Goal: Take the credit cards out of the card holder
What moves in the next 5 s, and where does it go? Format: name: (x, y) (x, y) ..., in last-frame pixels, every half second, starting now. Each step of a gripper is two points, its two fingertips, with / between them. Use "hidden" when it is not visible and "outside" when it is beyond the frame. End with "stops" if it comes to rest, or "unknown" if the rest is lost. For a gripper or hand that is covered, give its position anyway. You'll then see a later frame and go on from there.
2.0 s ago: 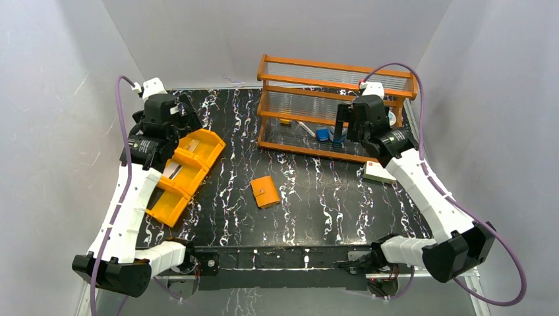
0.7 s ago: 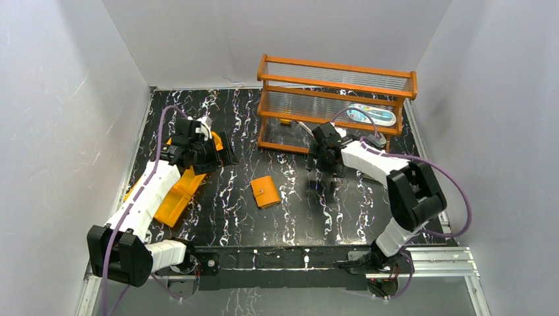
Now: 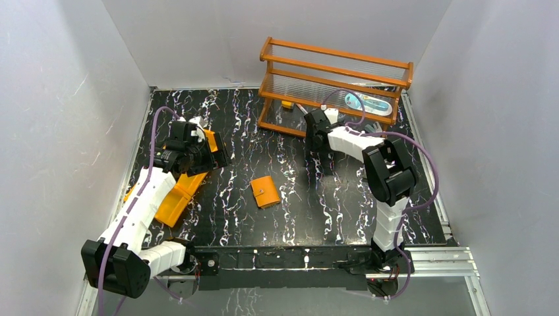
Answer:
wooden shelf rack with small items: (333, 94) (335, 88) (336, 83) stops
yellow three-compartment bin: (176, 176) (176, 176) (176, 176) (176, 176) (176, 176) (178, 176) (202, 172) (231, 171) (253, 170) (251, 166) (251, 166)
robot's left gripper: (207, 169)/(231, 162) (204, 168)/(229, 161) (199, 162)/(225, 157) (198, 151)/(223, 144) (205, 139)/(227, 130) (216, 157)/(236, 149) (250, 157)/(270, 154) (283, 165)/(301, 167) (294, 162)/(314, 168) (217, 131)/(243, 125) (184, 169)/(207, 155)
robot's right gripper: (315, 148)/(336, 151) (338, 145)/(360, 148) (345, 127)/(366, 133) (337, 133)/(358, 140) (329, 146)/(348, 155) (330, 154)/(349, 163) (329, 166)/(348, 177) (337, 176)/(356, 189) (343, 174)/(361, 189) (329, 174)/(345, 187) (296, 180)/(315, 187)

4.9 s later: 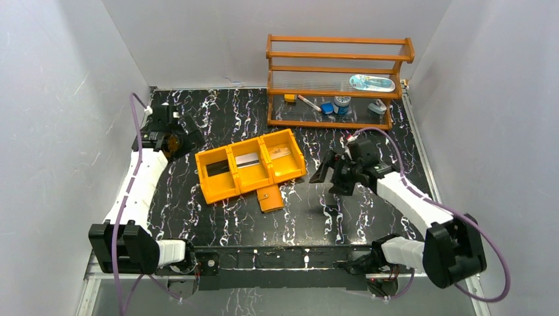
yellow three-compartment bin: (251, 166) (251, 166) (259, 163) (263, 162) stops
orange leather card holder: (270, 197) (270, 197) (270, 197) (267, 200) (273, 205) (281, 211) (282, 212) (283, 213) stops
robot's left gripper: (177, 157)/(202, 143) (197, 174)/(218, 161) (212, 170)/(230, 158) (208, 165)/(228, 154) (216, 179)/(237, 172) (251, 209)/(270, 211) (271, 205)/(283, 207) (279, 206)/(281, 207) (278, 208)/(279, 208) (274, 211)/(275, 211) (267, 210)/(268, 210)
robot's right gripper: (310, 181)/(328, 190) (283, 189)/(302, 192) (273, 195)/(289, 198) (271, 197)/(279, 198) (293, 214)/(302, 216) (303, 209)/(317, 214) (313, 209)/(328, 215) (312, 218)/(324, 222) (295, 220)/(306, 224) (290, 218)/(291, 218) (297, 215)/(298, 215)

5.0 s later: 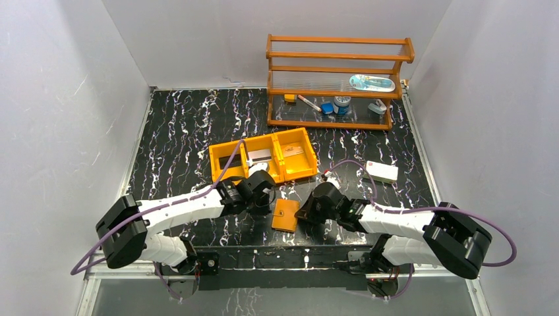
orange leather card holder: (286, 216) (286, 216) (286, 216) (286, 215) (286, 215) (286, 215) (281, 223) (277, 228) (275, 227) (271, 223) (270, 223)
robot's left gripper: (268, 210)/(269, 210) (273, 209)/(285, 210) (280, 211)/(281, 211) (265, 216)/(266, 216) (270, 205)/(284, 206) (277, 209)/(287, 210) (280, 211)/(280, 211) (271, 221)/(272, 221) (271, 219)/(272, 219) (264, 216)/(275, 217) (255, 219)/(271, 221)
robot's right gripper: (297, 214)/(298, 215) (297, 215)/(298, 215) (297, 214)/(298, 215) (298, 213)/(299, 214) (299, 214)/(299, 214) (299, 213)/(299, 213) (298, 213)/(299, 213) (299, 212)/(301, 213) (285, 221)/(294, 225) (279, 225)/(281, 226) (280, 223)/(282, 223)

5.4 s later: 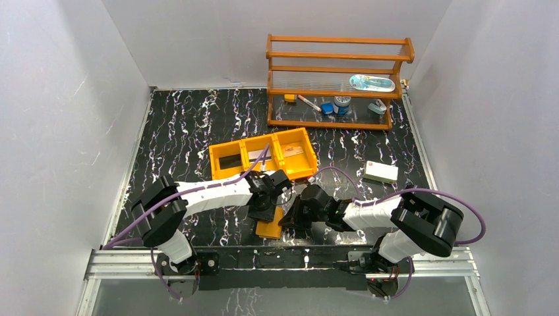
robot's left gripper: (259, 219)/(267, 220) (258, 219)/(266, 220) (258, 218)/(259, 218) (249, 216)/(262, 216) (238, 215)/(254, 215) (259, 208)/(276, 211) (251, 214)/(262, 217) (245, 215)/(254, 218) (254, 217)/(256, 217) (254, 214)/(256, 214) (267, 206)/(269, 206)
robot's right gripper: (281, 223)/(282, 223) (281, 223)/(282, 223) (281, 222)/(282, 222) (281, 221)/(282, 222) (281, 221)/(282, 221) (281, 221)/(282, 221) (282, 219)/(283, 220) (282, 219)/(283, 220) (282, 219)/(283, 220) (279, 215)/(287, 218) (290, 204)/(305, 209)

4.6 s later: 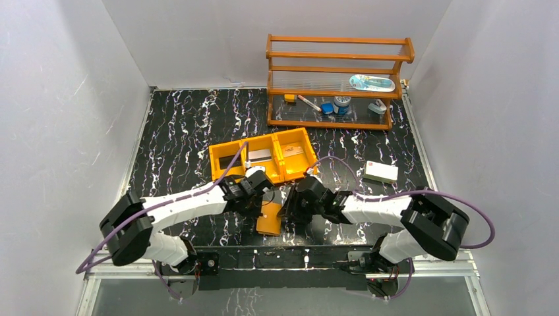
robot's left gripper: (255, 213)/(256, 213) (268, 206)/(270, 206) (259, 208)/(260, 208) (240, 216)/(242, 216) (240, 224)/(241, 224) stops
robot's right gripper: (279, 214)/(289, 218) (292, 203)/(307, 208) (299, 204)/(310, 208) (283, 215)/(290, 218) (275, 215)/(283, 218) (279, 214)/(289, 217) (276, 214)/(286, 216) (275, 216)/(283, 217) (265, 214)/(273, 216) (254, 215)/(261, 218) (255, 217)/(264, 220)

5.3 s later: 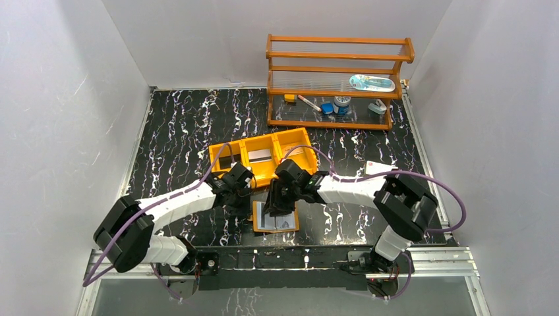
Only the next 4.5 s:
robot's left gripper: (248, 216)/(249, 216) (217, 194)/(243, 189) (194, 174)/(217, 163) (209, 171)/(230, 162) (221, 166)/(237, 159) (218, 167)/(238, 160) (226, 183)/(242, 178) (247, 211)/(259, 208) (249, 216)/(259, 214) (251, 209)/(268, 207)

